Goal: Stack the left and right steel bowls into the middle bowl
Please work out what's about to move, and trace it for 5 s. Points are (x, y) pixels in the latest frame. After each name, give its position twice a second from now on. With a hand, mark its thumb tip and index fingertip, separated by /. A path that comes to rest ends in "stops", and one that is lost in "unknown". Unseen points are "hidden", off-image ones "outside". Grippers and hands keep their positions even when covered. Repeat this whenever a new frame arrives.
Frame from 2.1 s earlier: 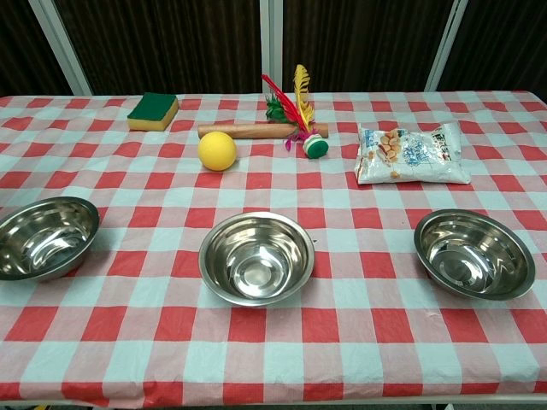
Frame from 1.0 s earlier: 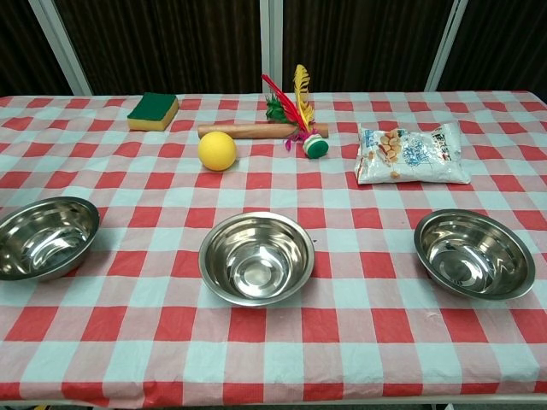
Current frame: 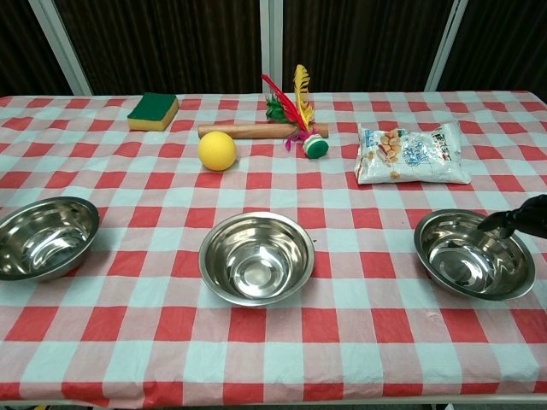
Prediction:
steel bowl: (473, 255) (473, 255) (473, 255) (470, 253) (468, 245) (410, 221) (290, 212) (242, 239) (254, 243) (256, 257) (256, 257)
right robot hand: (545, 306)/(479, 227) (520, 321)/(450, 249) (483, 303)/(444, 263) (472, 299)/(466, 278) (467, 292)/(468, 278) (411, 272)/(410, 259) (302, 266)/(301, 253) (265, 281)/(254, 263) (307, 233)/(261, 200) (394, 173)/(324, 98) outside

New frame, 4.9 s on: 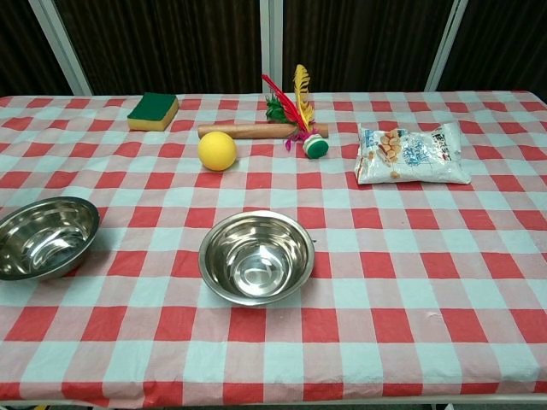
steel bowl: (41, 239) (41, 239) (41, 239) (41, 239) (41, 239) (43, 236) (44, 234) (61, 230) (72, 224) (93, 209) (168, 206)
left robot hand: outside (0, 284)/(52, 214) (0, 288)/(61, 225) (0, 295)/(67, 239) (14, 295)/(71, 249) (29, 282)/(59, 256) (39, 276)/(49, 258) (48, 265)/(48, 248) (53, 258)/(50, 239) (75, 249)/(68, 227) (147, 252)/(141, 229)

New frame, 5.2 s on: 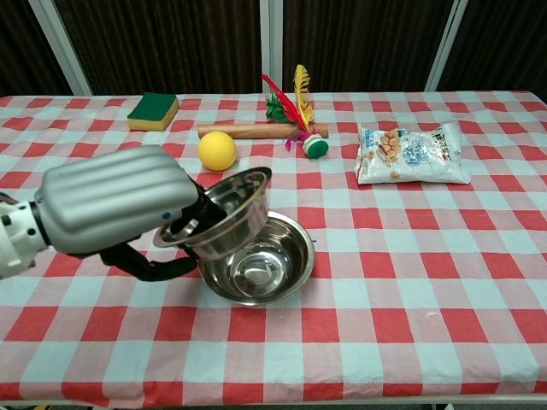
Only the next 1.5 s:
steel bowl: (216, 214) (245, 236) (256, 254) (257, 256)
left robot hand: (195, 263)/(190, 239) (211, 282)/(231, 245) (176, 268)/(244, 196) (129, 220)/(217, 133)

